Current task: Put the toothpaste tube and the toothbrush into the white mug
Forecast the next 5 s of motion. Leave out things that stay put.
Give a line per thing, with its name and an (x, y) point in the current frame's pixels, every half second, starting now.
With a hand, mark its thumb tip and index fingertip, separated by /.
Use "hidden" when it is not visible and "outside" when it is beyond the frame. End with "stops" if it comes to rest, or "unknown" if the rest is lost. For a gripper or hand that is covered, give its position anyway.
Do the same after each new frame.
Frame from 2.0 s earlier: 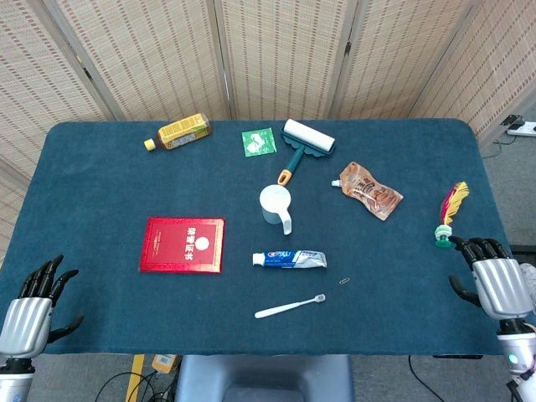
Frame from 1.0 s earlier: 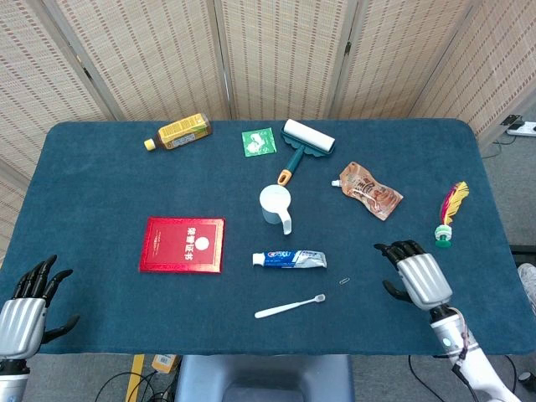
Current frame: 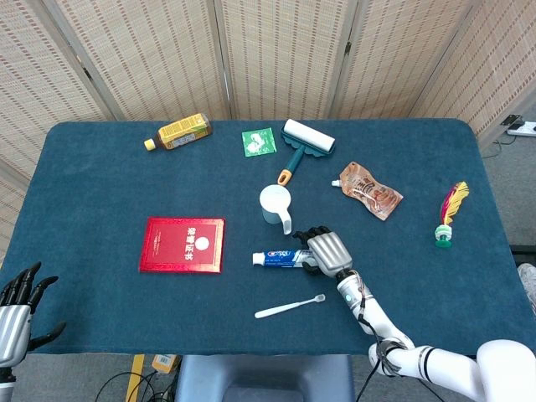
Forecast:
blue and white toothpaste tube: (290, 260) (294, 259) (327, 250) (381, 240) (353, 251) (312, 255) (312, 255) (312, 255) (314, 254) (347, 245) (347, 245)
left robot hand: (64, 322)/(57, 278) (64, 325)/(57, 280) (70, 323)/(63, 279) (75, 323)/(70, 279) (73, 327)/(67, 281) (64, 327)/(56, 283) (64, 329)/(56, 285) (65, 329)/(59, 287) (60, 331)/(53, 289) stops
right robot hand: (303, 264)/(293, 235) (307, 265)/(301, 246) (342, 250)/(334, 235) (380, 240)/(373, 229) (352, 255)/(339, 240) (319, 268)/(287, 234) (319, 273)/(291, 235) (330, 271)/(310, 236) (324, 263)/(314, 243) (355, 255)/(343, 229) (339, 255)/(326, 226)

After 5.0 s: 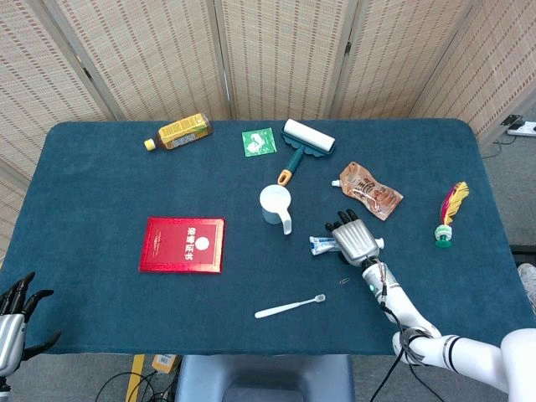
blue and white toothpaste tube: (347, 245) (348, 246) (341, 248) (319, 232) (288, 200) (274, 180) (268, 178) (265, 182) (273, 189) stops
right robot hand: (339, 255)/(326, 226) (338, 255)/(327, 234) (330, 254)/(322, 235) (311, 238)/(309, 221) (284, 206)/(285, 187) (270, 183)/(273, 165) (263, 180)/(266, 162) (260, 184)/(264, 167) (267, 193)/(272, 173) (270, 197)/(271, 168) (290, 194)/(288, 154)

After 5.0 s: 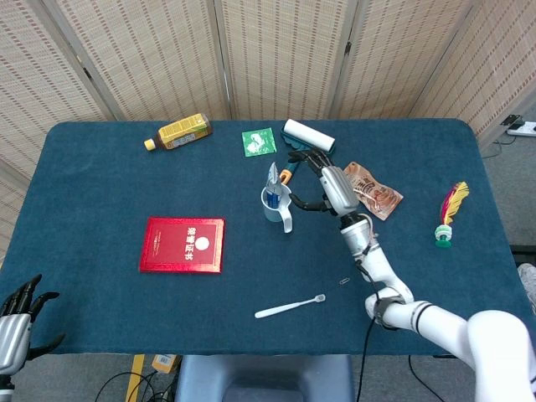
white toothbrush: (290, 307) (290, 307) (290, 307) (290, 307) (290, 307) (290, 307) (301, 300) (330, 266) (322, 244) stops
right robot hand: (290, 194)/(288, 154) (317, 240)/(307, 212) (312, 297)/(300, 282) (301, 314)/(288, 301) (299, 312)/(285, 299) (297, 310)/(283, 297) (305, 301)/(293, 288) (333, 268)/(322, 255) (331, 255)/(317, 239) (315, 264)/(299, 250) (316, 272)/(302, 261)

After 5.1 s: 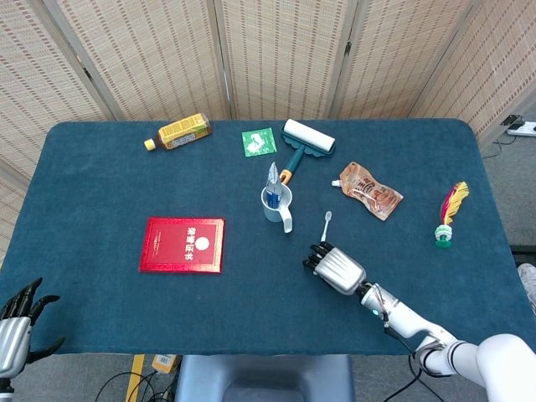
white toothbrush: (322, 242) (333, 240) (342, 240) (342, 240) (337, 242) (337, 242) (337, 242) (338, 242) (336, 233) (323, 208) (296, 197)
right robot hand: (317, 273)/(303, 263) (340, 268)/(325, 254) (348, 249)/(335, 232) (338, 247)/(326, 232) (330, 253)/(317, 238) (335, 250)/(323, 233) (336, 247)/(324, 231) (334, 248)/(323, 233) (330, 239)/(324, 226) (312, 215)/(311, 205) (292, 199)/(292, 188)

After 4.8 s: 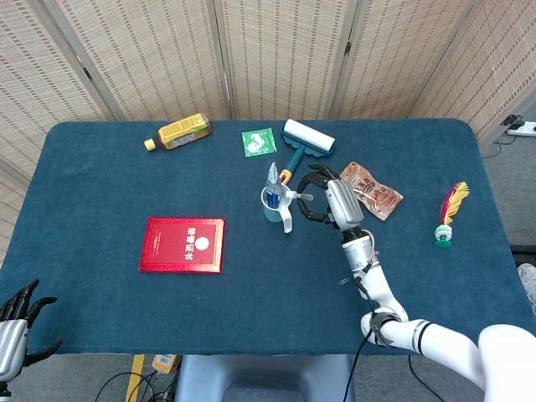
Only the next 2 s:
white toothbrush: (308, 198) (278, 195) (283, 199) (286, 200) (287, 198)
left robot hand: (62, 339)/(56, 299) (59, 341)/(54, 301) (60, 339)/(54, 298) (64, 334)/(58, 293) (69, 328)/(63, 288)
right robot hand: (300, 200)/(299, 190) (280, 199)/(281, 184) (293, 200)/(293, 173) (335, 212)/(333, 176) (384, 229)/(382, 190)

